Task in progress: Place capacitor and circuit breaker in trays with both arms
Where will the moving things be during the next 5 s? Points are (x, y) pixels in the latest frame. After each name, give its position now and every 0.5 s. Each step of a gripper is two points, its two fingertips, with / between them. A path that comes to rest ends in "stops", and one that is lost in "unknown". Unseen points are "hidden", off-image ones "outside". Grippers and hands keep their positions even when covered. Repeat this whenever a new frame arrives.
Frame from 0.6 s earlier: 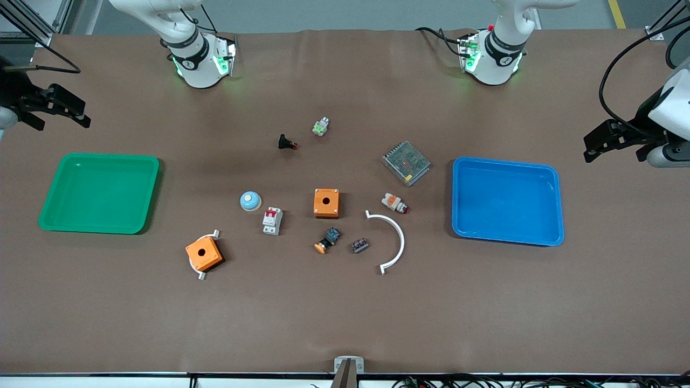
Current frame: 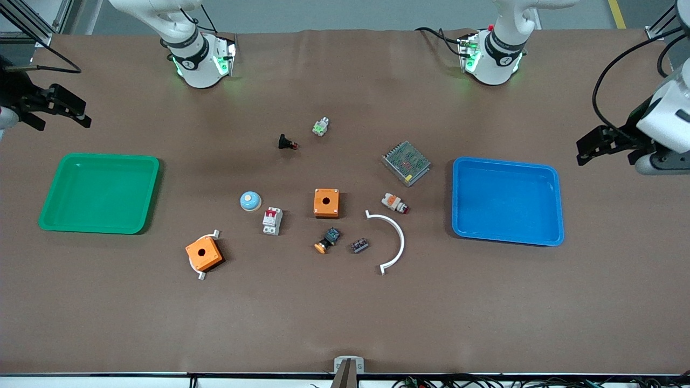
white circuit breaker with red switch: (273, 221) (273, 221) (273, 221) (273, 221) (273, 221) (256, 216) (225, 208) (153, 196) (107, 190) (104, 185) (115, 190)
robot's left gripper: (579, 163)/(626, 162) (532, 182)/(573, 181) (474, 197)/(511, 197) (432, 220)/(466, 218) (398, 236)/(428, 229) (362, 249)/(388, 238) (341, 246)/(367, 237) (346, 248)/(371, 240) (351, 250)/(366, 245) (377, 265)/(393, 258) (436, 246)/(453, 242)
robot's right gripper: (47, 127)/(89, 125) (110, 160)/(149, 156) (218, 200)/(251, 203) (247, 217)/(275, 221) (260, 221)/(283, 224) (265, 225)/(277, 226) (219, 209)/(233, 211) (144, 199)/(159, 199) (95, 195)/(109, 193) (96, 189)/(109, 186) (110, 195)/(122, 193)

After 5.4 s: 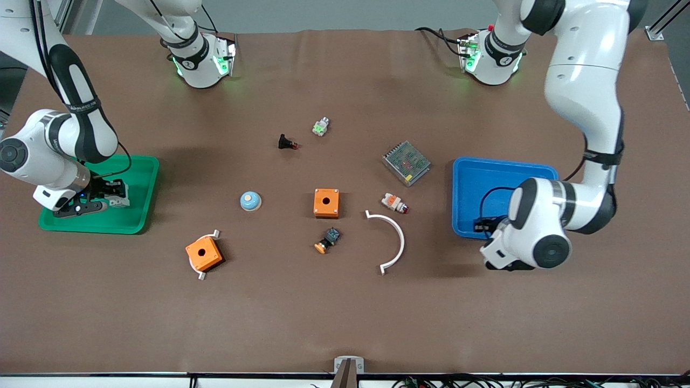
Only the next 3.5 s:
robot's left gripper: (480, 221)/(497, 221) (498, 203)/(514, 205) (487, 203)/(504, 206) (488, 218)/(517, 220) (521, 216)/(557, 214) (551, 186)/(592, 183) (562, 181)/(606, 178) (572, 171)/(618, 171)
robot's right gripper: (109, 197)/(123, 195) (93, 200)/(122, 194) (67, 198)/(103, 191) (76, 177)/(117, 174) (44, 141)/(87, 141) (51, 139)/(92, 140) (47, 137)/(88, 138) (40, 137)/(82, 138)

